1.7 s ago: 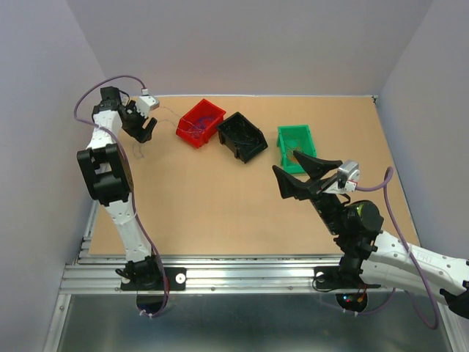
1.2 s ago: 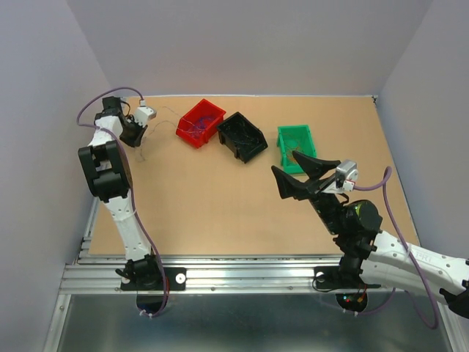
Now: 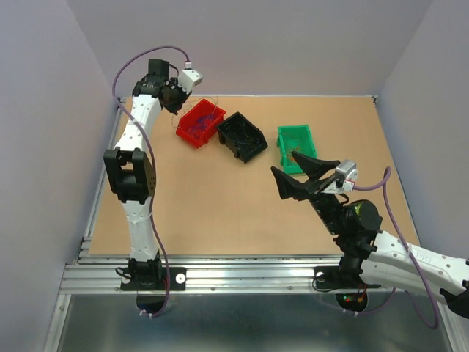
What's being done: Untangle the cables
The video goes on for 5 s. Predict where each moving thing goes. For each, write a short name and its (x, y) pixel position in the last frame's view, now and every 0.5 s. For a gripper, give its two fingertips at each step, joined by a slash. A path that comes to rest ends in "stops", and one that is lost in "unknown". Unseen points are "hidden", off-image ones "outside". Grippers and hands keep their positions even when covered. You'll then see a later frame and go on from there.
thin purple cable: (196, 114) (207, 114) (208, 115) (206, 115) (204, 114) (202, 114) (202, 114) (201, 113) (198, 111) (205, 113) (209, 116)
robot's left gripper: (180, 109)/(180, 109) (200, 127)/(200, 127) (198, 124)/(201, 127) (180, 101)/(192, 110) (176, 114)/(189, 122) (155, 110)/(170, 116) (167, 112)/(180, 116) (177, 122)/(177, 122) (167, 99)/(167, 99) (189, 112)/(189, 112) (197, 130)/(197, 130)
robot's right gripper: (272, 166)/(290, 151) (272, 166)/(291, 151) (270, 166)/(289, 152) (267, 168)/(288, 152) (274, 171)/(295, 155) (272, 174)/(293, 157) (268, 175)/(289, 158) (268, 175)/(289, 158) (268, 175)/(289, 158) (268, 175)/(288, 159) (263, 174)/(284, 159)

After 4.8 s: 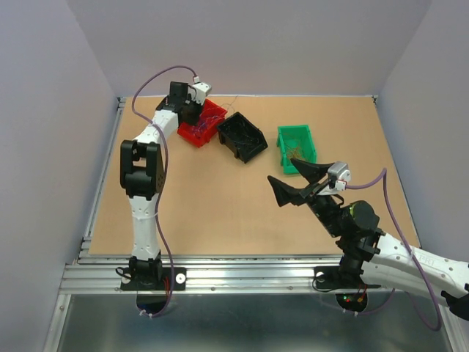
thin purple cable: (210, 117) (209, 116) (207, 117) (207, 118) (207, 119) (206, 122) (204, 127) stops
robot's left gripper: (198, 121)/(198, 121) (197, 130)/(197, 130) (198, 131)/(198, 131) (198, 132)/(198, 132) (198, 132)/(198, 132) (198, 134)/(198, 134) (200, 140)/(200, 140) (195, 134)/(197, 135) (192, 132)/(194, 133) (190, 130)/(198, 134) (186, 116)/(197, 122)
robot's right gripper: (268, 175)/(289, 159) (242, 152)/(261, 143) (219, 94)/(233, 92) (223, 104)/(232, 105) (221, 104)/(222, 104) (214, 113)/(214, 113) (213, 117)/(213, 117) (213, 118)/(214, 118) (213, 119)/(218, 118) (213, 121)/(226, 118) (217, 122)/(232, 118)

